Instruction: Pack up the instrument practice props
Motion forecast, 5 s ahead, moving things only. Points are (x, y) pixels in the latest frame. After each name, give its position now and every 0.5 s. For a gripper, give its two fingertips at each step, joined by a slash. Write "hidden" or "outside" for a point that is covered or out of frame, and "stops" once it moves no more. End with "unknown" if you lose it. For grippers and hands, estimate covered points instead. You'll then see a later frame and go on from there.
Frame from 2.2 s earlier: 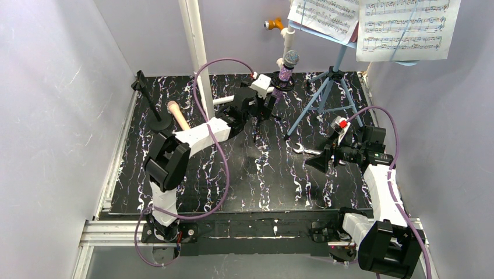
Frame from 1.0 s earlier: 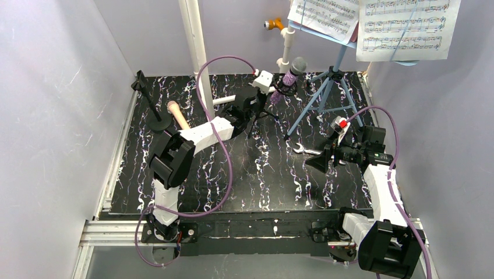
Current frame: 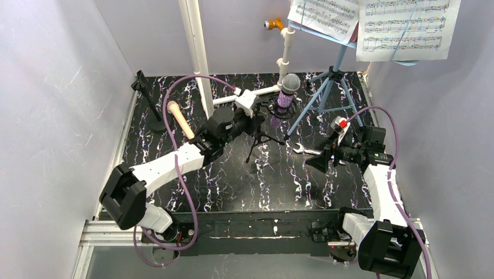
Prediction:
purple glitter microphone: (285, 99) (289, 116) (293, 132) (295, 140) (292, 138) stops
black mini tripod mic stand with shock mount: (268, 125) (270, 137) (271, 149) (272, 156) stops
robot's left gripper: (262, 112)/(263, 113) (264, 130)/(265, 131) (272, 142)/(273, 143) (271, 146)/(272, 147) (267, 146)/(270, 148) (259, 140)/(271, 150) (243, 143)/(261, 161) (242, 141)/(258, 163) (269, 134)/(280, 162) (286, 123)/(295, 149) (294, 122)/(302, 144)

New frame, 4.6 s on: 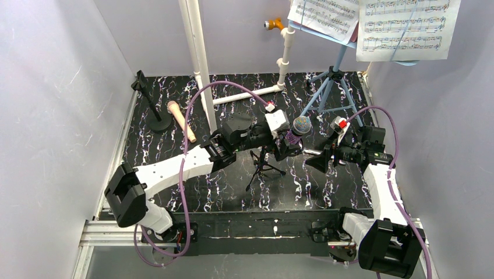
purple glitter microphone: (292, 138) (292, 138) (292, 138) (293, 137) (293, 137) (294, 135) (295, 134) (296, 133) (297, 132) (298, 129) (301, 125)
robot's left gripper: (293, 122)/(301, 145) (296, 124)/(303, 142) (297, 127)/(302, 141) (299, 130)/(302, 139) (299, 129)/(302, 138) (301, 126)/(304, 135) (301, 125)/(304, 134) (303, 124)/(306, 133) (303, 124)/(306, 133) (305, 122)/(308, 131) (307, 116)/(310, 125)
robot's right gripper: (305, 161)/(314, 148) (305, 161)/(314, 148) (305, 161)/(314, 148) (305, 161)/(314, 148) (305, 161)/(314, 148) (305, 161)/(314, 148) (306, 164)/(314, 149) (311, 151)/(317, 131) (309, 145)/(314, 130) (301, 149)/(305, 138) (301, 147)/(306, 137)

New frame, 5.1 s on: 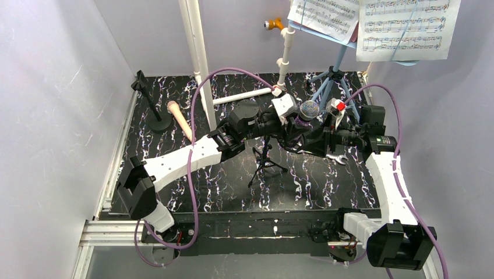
purple glitter microphone: (301, 124) (305, 117) (303, 109) (284, 113) (253, 132) (229, 149) (211, 139) (197, 131) (196, 127) stops
robot's left gripper: (306, 117)/(310, 126) (310, 107)/(314, 117) (312, 97)/(316, 108) (285, 100)/(291, 111) (253, 121)/(259, 130) (227, 143)/(234, 148) (203, 139)/(211, 140) (194, 129)/(201, 127) (190, 115)/(197, 113) (189, 117)/(196, 114) (186, 118)/(195, 114)
robot's right gripper: (301, 147)/(306, 137) (301, 147)/(306, 136) (300, 150)/(306, 135) (305, 156)/(312, 139) (312, 155)/(323, 140) (314, 151)/(328, 140) stops

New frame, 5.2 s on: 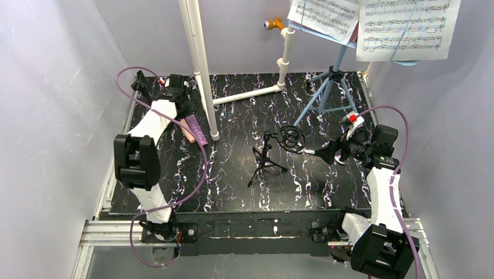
black mini tripod mic stand with shock mount: (273, 151) (273, 151) (273, 151) (273, 151) (273, 151) (273, 151) (273, 151) (273, 151) (272, 151) (274, 156) (282, 161)
robot's left gripper: (181, 118)/(196, 111) (186, 134)/(203, 126) (201, 150)/(214, 147) (226, 159)/(237, 168) (245, 158)/(257, 176) (257, 141)/(270, 158) (263, 142)/(271, 153) (267, 145)/(269, 148) (267, 149)/(269, 151) (274, 159)/(275, 161) (287, 161)/(287, 163)
robot's right gripper: (315, 151)/(329, 141) (315, 151)/(329, 141) (315, 151)/(329, 142) (315, 151)/(329, 142) (315, 151)/(329, 141) (315, 151)/(329, 141) (314, 151)/(328, 141) (314, 151)/(328, 141) (315, 151)/(328, 140) (311, 154)/(322, 141) (303, 166)/(307, 150)

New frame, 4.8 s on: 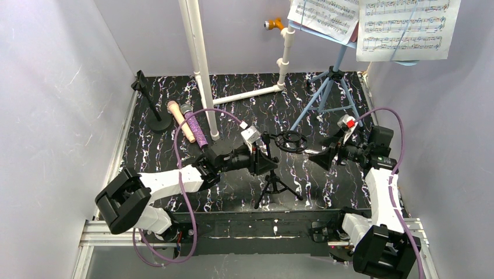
black mini tripod mic stand with shock mount: (278, 162) (289, 160) (294, 162) (295, 163) (294, 163) (294, 161) (294, 154) (293, 147) (293, 144) stops
robot's left gripper: (276, 162)/(277, 164) (288, 161)/(289, 163) (294, 165)/(295, 167) (294, 166)/(295, 168) (294, 164)/(294, 166) (293, 162)/(294, 164) (292, 150)/(293, 152) (289, 145)/(290, 147) (290, 142)/(292, 144) (285, 143)/(291, 152) (286, 145)/(293, 152)
robot's right gripper: (309, 157)/(318, 143) (303, 168)/(306, 151) (301, 171)/(302, 153) (300, 172)/(300, 155) (300, 173)/(299, 156) (300, 173)/(299, 156) (296, 174)/(299, 157) (295, 170)/(297, 159) (295, 165)/(295, 164) stops

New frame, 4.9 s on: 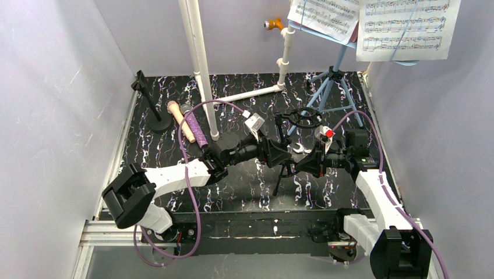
black mini tripod mic stand with shock mount: (292, 143) (292, 143) (285, 151) (283, 159) (290, 162) (294, 163) (294, 163) (294, 163) (293, 163) (290, 164) (286, 165)
robot's left gripper: (284, 145)/(291, 154) (287, 145)/(291, 149) (288, 146)/(290, 147) (281, 157)/(282, 159) (280, 164)/(280, 166) (291, 165)/(291, 168) (292, 165)/(292, 168) (292, 167)/(292, 169) (292, 167)/(292, 170) (290, 167)/(290, 170) (285, 163)/(286, 166)
robot's right gripper: (295, 167)/(295, 166) (295, 167)/(295, 166) (295, 167)/(295, 167) (297, 174)/(296, 155) (298, 173)/(294, 152) (296, 180)/(290, 158) (295, 172)/(290, 158) (294, 168)/(290, 155) (294, 165)/(290, 156) (291, 164)/(290, 161) (287, 159)/(286, 160)

